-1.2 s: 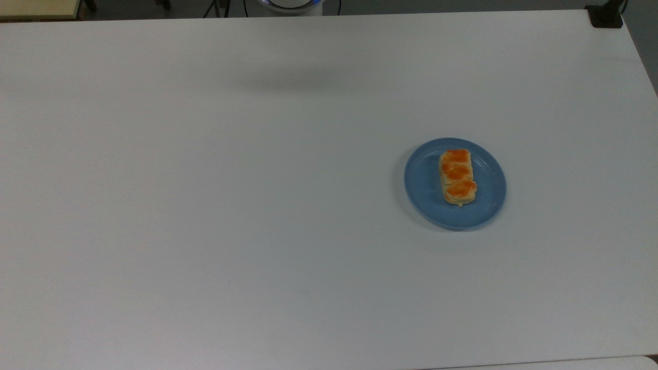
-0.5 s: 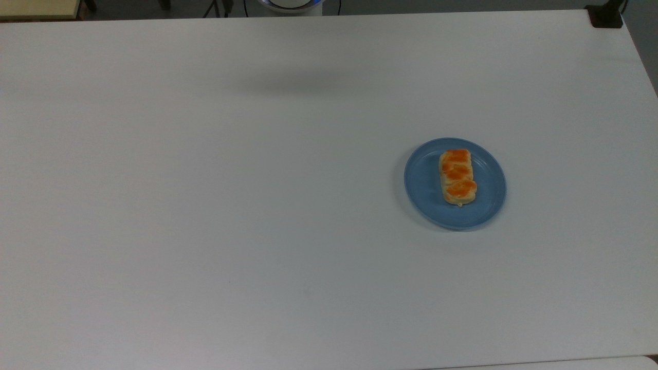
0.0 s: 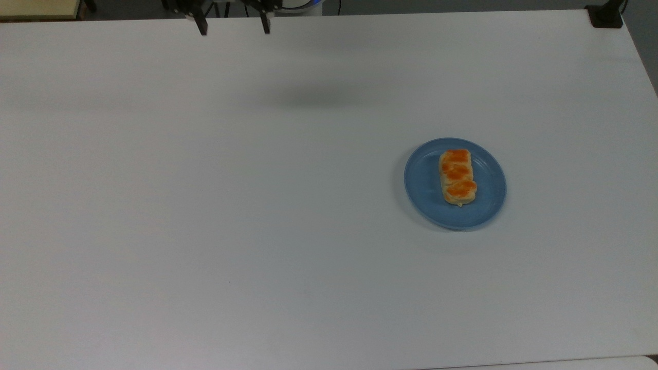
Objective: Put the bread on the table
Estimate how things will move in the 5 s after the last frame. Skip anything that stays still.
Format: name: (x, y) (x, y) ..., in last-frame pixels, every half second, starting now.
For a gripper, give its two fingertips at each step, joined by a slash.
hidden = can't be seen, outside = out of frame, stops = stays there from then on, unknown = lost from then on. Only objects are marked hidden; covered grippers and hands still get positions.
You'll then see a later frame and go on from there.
golden bread roll: (458, 177) (458, 177) (458, 177) (458, 177) (458, 177) (459, 178) (457, 177) (452, 145) (459, 106) (453, 87) (438, 86)
gripper: (208, 35)/(266, 33) (305, 90)/(361, 86) (387, 125)/(437, 127) (423, 155)/(469, 159) (445, 166)/(491, 169) (443, 173)/(480, 174) (451, 175)/(470, 176) (446, 147)/(454, 147) (466, 99)/(473, 99) (449, 74)/(454, 74) (438, 83)/(444, 83)

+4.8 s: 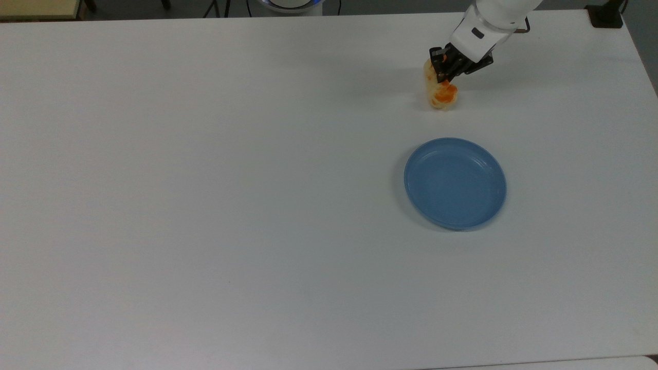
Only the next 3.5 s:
gripper: (442, 79)/(446, 79) (426, 83)/(447, 84) (405, 71)/(445, 76) (323, 49)/(374, 58) (215, 33)/(270, 44) outside (149, 2)/(208, 12) (163, 10)/(223, 18)

